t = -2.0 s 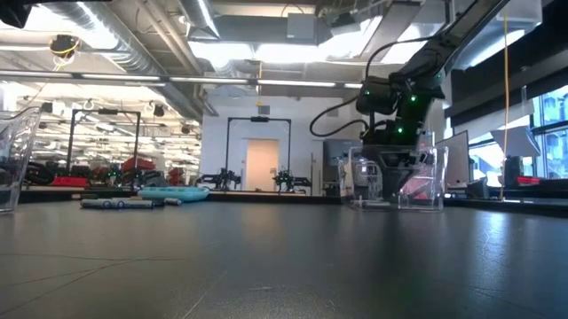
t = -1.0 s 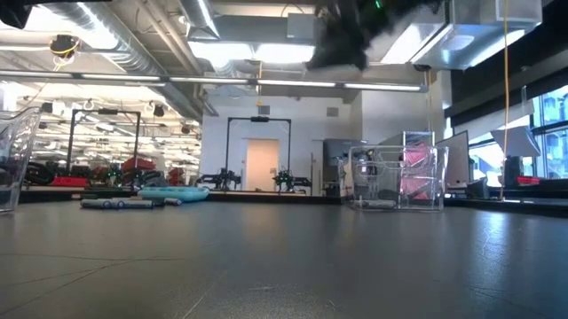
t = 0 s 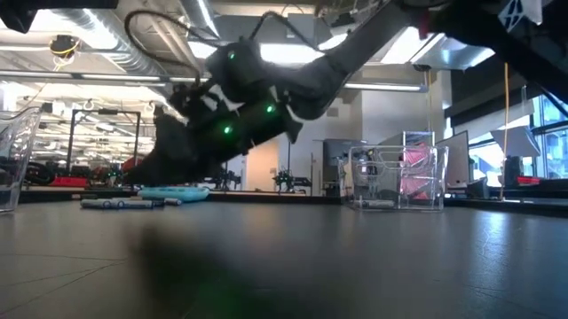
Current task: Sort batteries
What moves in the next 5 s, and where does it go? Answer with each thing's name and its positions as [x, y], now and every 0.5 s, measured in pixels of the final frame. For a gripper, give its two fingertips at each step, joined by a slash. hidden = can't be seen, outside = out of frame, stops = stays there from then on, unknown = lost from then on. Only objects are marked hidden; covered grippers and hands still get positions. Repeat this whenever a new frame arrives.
grey and blue battery: [136, 204] [136, 204] [144, 204] [195, 206] [311, 158] [373, 140] [386, 155] [380, 189] [378, 203] stops
left gripper: outside outside outside outside outside outside outside outside outside [149, 53]/[154, 37] [153, 137]/[158, 130]
right gripper: [119, 182]/[124, 177] [136, 212]/[130, 204] [149, 209]/[146, 205] [201, 210]/[199, 206] [314, 158]/[311, 153] [374, 139]/[374, 135] [387, 137]/[390, 134] [382, 130]/[385, 127] [357, 91]/[361, 87] [286, 51]/[292, 44] [288, 55]/[295, 30]

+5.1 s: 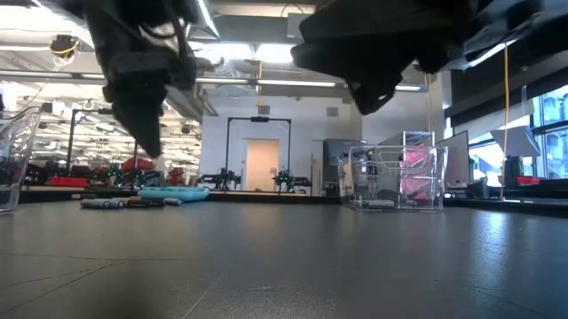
black and copper battery: [153, 201] [153, 201] [153, 201] [153, 201] [153, 201] [155, 194] [163, 167] hidden hidden hidden hidden
left gripper: [154, 158]/[159, 153] [134, 181]/[139, 178] [135, 195]/[141, 193] [148, 192]/[153, 190] [149, 195]/[155, 193] [152, 197]/[158, 194] [162, 167]/[168, 165] outside outside outside outside
right gripper: [292, 58]/[300, 28] [290, 62]/[295, 35] [290, 62]/[295, 35] [290, 62]/[295, 35] [290, 62]/[295, 36] [290, 64]/[295, 37] [290, 64]/[294, 38] [288, 66]/[292, 41] [286, 68]/[289, 45] stops

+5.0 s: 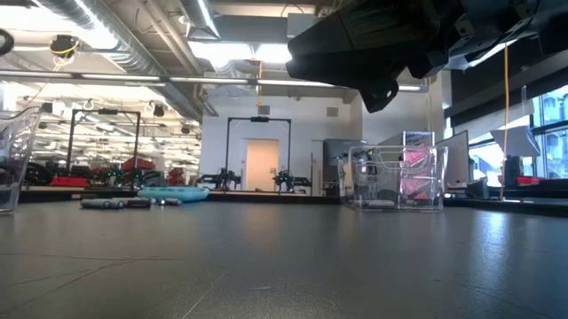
grey and blue battery: [124, 198] [124, 198] [124, 198] [124, 198] [125, 195] [127, 190] [128, 186] hidden hidden hidden hidden

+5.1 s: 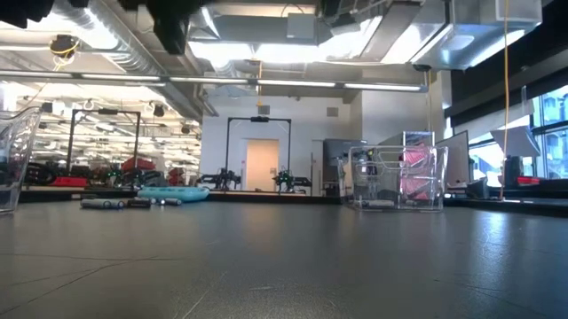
grey and blue battery: hidden hidden [387, 172] [393, 199] [399, 204] stops
left gripper: outside [259, 46]/[262, 18] [260, 48]/[262, 20] [259, 49]/[262, 24] [255, 58]/[261, 40] [175, 77]/[181, 71] [142, 127]/[143, 122] [109, 178]/[104, 174] [97, 197]/[90, 194] stops
right gripper: outside outside [384, 172]/[389, 170] [386, 191]/[392, 189] [378, 153]/[384, 152] [351, 77]/[352, 65] [364, 75]/[369, 57] [377, 72]/[386, 48] [382, 71]/[392, 45] stops

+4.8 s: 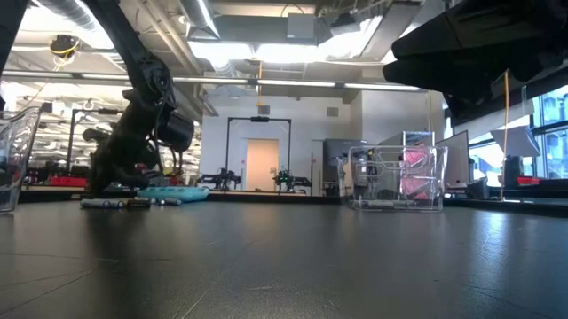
black and copper battery: [84, 197] [78, 198] [77, 198] [76, 198] [78, 199] [79, 199] [80, 199] [130, 74] hidden hidden hidden
left gripper: [96, 195]/[91, 192] [98, 195]/[92, 192] [91, 198]/[85, 195] [90, 200]/[84, 197] [91, 200]/[86, 197] [92, 200]/[86, 198] [92, 200]/[86, 198] [136, 78]/[127, 75] outside outside outside

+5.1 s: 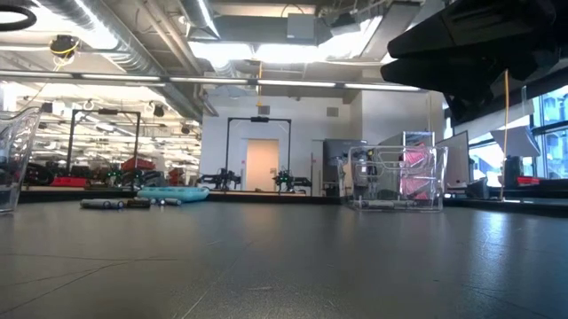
black and copper battery: [135, 204] [135, 204] [135, 204] [135, 204] [135, 204] [147, 205] [176, 195] [256, 156] [371, 97] [382, 153] [385, 191]
right gripper: [380, 72]/[388, 47] [322, 54]/[328, 30] [264, 37]/[268, 14] [143, 88]/[149, 80] [130, 189]/[127, 183] [142, 209]/[138, 203] [175, 199]/[171, 194] [257, 159]/[253, 155] [370, 100]/[367, 96] [380, 154]/[382, 152] [381, 191]/[389, 191]

